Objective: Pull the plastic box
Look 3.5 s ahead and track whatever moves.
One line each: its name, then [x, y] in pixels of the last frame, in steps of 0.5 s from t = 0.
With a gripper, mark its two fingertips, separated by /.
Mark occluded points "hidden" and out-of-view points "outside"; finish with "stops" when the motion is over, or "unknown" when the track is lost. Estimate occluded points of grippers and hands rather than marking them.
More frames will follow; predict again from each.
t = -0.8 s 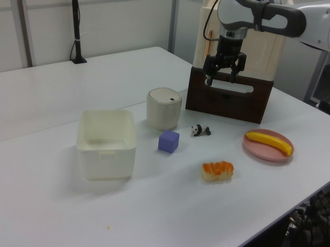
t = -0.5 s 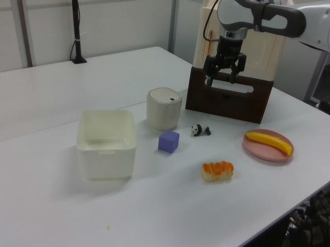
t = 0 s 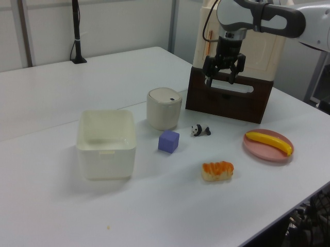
white plastic box: [107, 144] [107, 144] [107, 144] [107, 144] [108, 143] [116, 143] [123, 144] [124, 144]
gripper: [231, 83]/[210, 86] [216, 85]/[196, 87] [166, 90]/[152, 98] [130, 105]/[121, 118] [122, 124]/[115, 140] [142, 129]/[139, 143] [150, 128]/[146, 141] [173, 88]/[162, 99]

